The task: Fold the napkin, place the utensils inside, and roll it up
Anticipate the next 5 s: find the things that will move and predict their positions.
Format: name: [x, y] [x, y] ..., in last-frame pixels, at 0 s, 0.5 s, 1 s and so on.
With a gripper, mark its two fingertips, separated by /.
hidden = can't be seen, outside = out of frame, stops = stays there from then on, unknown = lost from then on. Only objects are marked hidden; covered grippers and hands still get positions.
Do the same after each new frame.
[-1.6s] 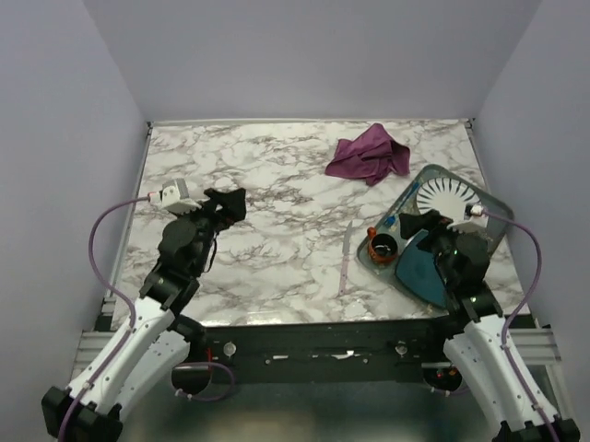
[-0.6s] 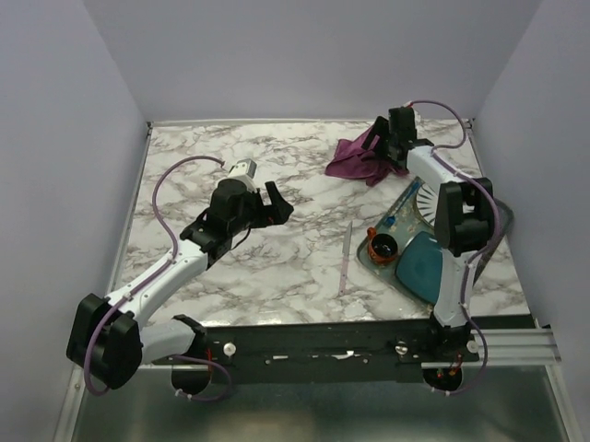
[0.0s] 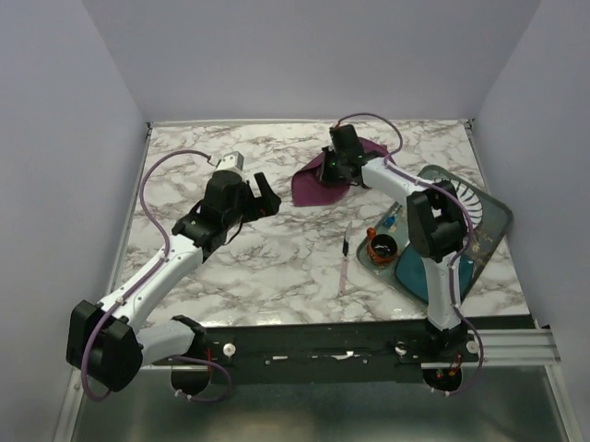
purple cloth napkin: [332, 173] [317, 192] [301, 210] [292, 221] [292, 221] [287, 199] [270, 201] [254, 239] [252, 236] [247, 208] [247, 208]
robot's left gripper: [251, 205]/[278, 199] [232, 223]/[256, 212] [248, 247]/[274, 239] [233, 249]/[258, 239] [244, 244]/[249, 242] [227, 181]/[227, 181] [164, 164]/[164, 164] [183, 143]/[183, 143] [203, 160]/[221, 161] [203, 190]/[216, 186] [200, 179]/[207, 173]
robot's right gripper: [318, 180]/[318, 180] [280, 222]/[300, 218] [325, 185]/[346, 184] [322, 186]/[330, 184] [323, 189]/[323, 189] [330, 138]/[330, 138] [343, 182]/[343, 182] [331, 177]/[331, 177] [335, 164]/[352, 169] [297, 204]/[308, 202] [281, 252]/[284, 251]

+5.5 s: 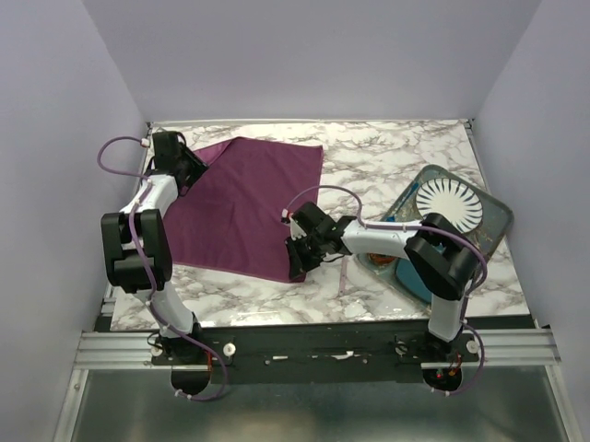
purple cloth napkin: [247, 209] [251, 216] [255, 223] stops
robot's left gripper: [199, 173]/[206, 166] [202, 185]/[208, 178] [203, 187]/[209, 178] [205, 174]/[205, 173] [172, 139]/[178, 123] [208, 172]/[223, 160] [240, 230]/[253, 224] [254, 233]/[270, 228] [264, 239]/[281, 236] [187, 245]/[197, 231] [160, 274]/[165, 259]
robot's right gripper: [291, 277]/[294, 276] [310, 287]/[314, 286] [310, 287]/[313, 285] [311, 287]/[314, 286] [312, 283]/[317, 282] [319, 198]/[334, 199] [321, 200]/[329, 201] [320, 201]/[328, 201] [325, 192]/[342, 193] [302, 249]/[316, 244] [300, 242]/[311, 239]

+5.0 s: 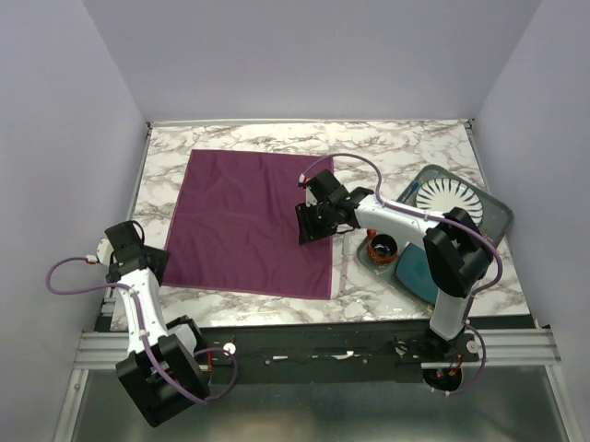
purple cloth napkin: [253, 224] [253, 224] [253, 224] [253, 224] [253, 224] [250, 226] [257, 222] [270, 215] [278, 207] stops
robot's left gripper: [160, 274]/[165, 259] [139, 288]/[145, 274] [146, 281]/[153, 267] [153, 284]/[159, 272] [152, 285]/[155, 277] [153, 277]/[153, 277] [174, 225]/[174, 225] [240, 178]/[240, 178] [281, 153]/[281, 153] [298, 150]/[298, 150] [304, 148]/[304, 148]
robot's right gripper: [300, 242]/[311, 239] [305, 241]/[316, 238] [306, 237]/[317, 233] [306, 234]/[318, 231] [308, 236]/[319, 232] [312, 240]/[323, 236] [325, 230]/[336, 228] [342, 228]/[354, 227] [355, 218]/[367, 219] stops

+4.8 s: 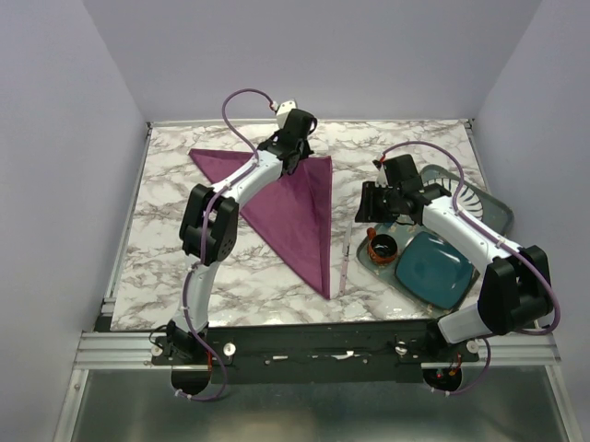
robot's left gripper: [300, 149]/[300, 149] [308, 147]/[308, 147] [308, 146]/[308, 146] [311, 143]/[311, 143] [313, 143]/[313, 143] [312, 147]/[312, 147] [313, 148]/[313, 148] [314, 149]/[314, 149] [313, 153]/[313, 153] [316, 154]/[316, 154] [314, 139]/[330, 138]
robot's right gripper: [357, 219]/[369, 219] [358, 217]/[370, 218] [359, 217]/[371, 218] [359, 217]/[371, 217] [360, 216]/[372, 217] [340, 238]/[352, 239] [326, 280]/[340, 279] [326, 284]/[333, 284] [322, 292]/[324, 292] [321, 296]/[324, 295] [323, 278]/[341, 272]

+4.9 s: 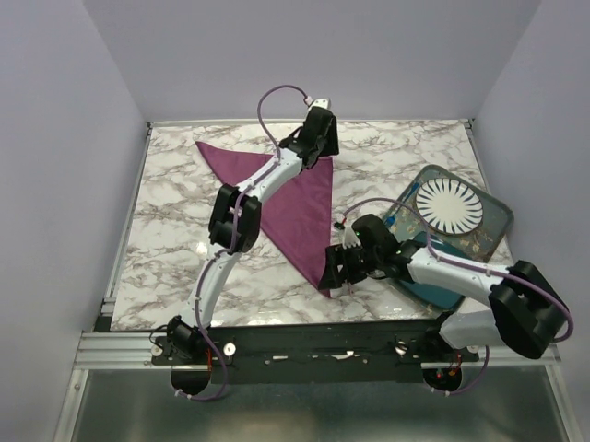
robot's left gripper: [320, 146]/[333, 146] [244, 145]/[251, 143] [235, 175]/[236, 175] [221, 163]/[222, 162] [211, 154]/[212, 153] [204, 156]/[207, 152] [203, 157]/[209, 149] [199, 159]/[207, 150] [206, 141]/[206, 141] [195, 145]/[195, 145] [203, 146]/[205, 141]
robot's right gripper: [319, 286]/[336, 281] [324, 268]/[332, 266] [320, 291]/[325, 290] [313, 276]/[317, 275] [324, 291]/[328, 290] [328, 186]/[342, 189] [326, 163]/[337, 165] [329, 171]/[337, 173] [326, 179]/[331, 181] [307, 224]/[312, 224] [298, 261]/[304, 260]

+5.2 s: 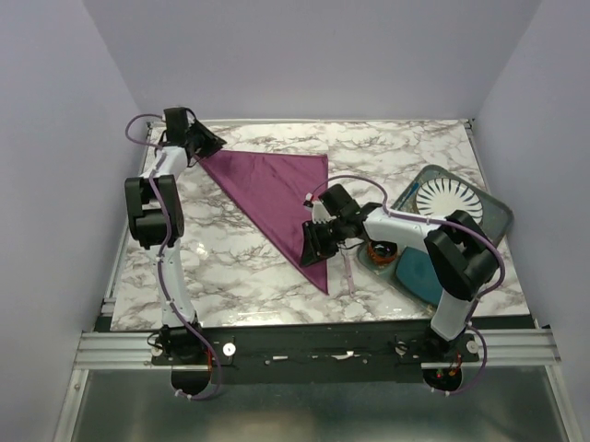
pink-handled knife: [347, 258] [347, 258] [347, 258] [348, 258] [348, 258] [348, 258] [348, 258] [346, 251] [331, 223] [279, 202] [256, 217]
robot's left gripper: [221, 146]/[223, 142] [233, 172]/[235, 169] [222, 183]/[223, 182] [228, 177]/[235, 172] [264, 188]/[270, 185] [265, 200]/[271, 197] [264, 193]/[271, 189] [261, 189]/[268, 185] [252, 189]/[260, 185] [205, 181]/[215, 173] [200, 183]/[210, 175]
robot's right gripper: [301, 264]/[306, 264] [309, 275]/[315, 274] [324, 267]/[331, 266] [338, 245]/[359, 241] [356, 272]/[366, 270] [351, 274]/[360, 273] [349, 274]/[356, 272] [352, 267]/[354, 266] [344, 242]/[346, 241] [288, 209]/[289, 208] [271, 230]/[272, 229]

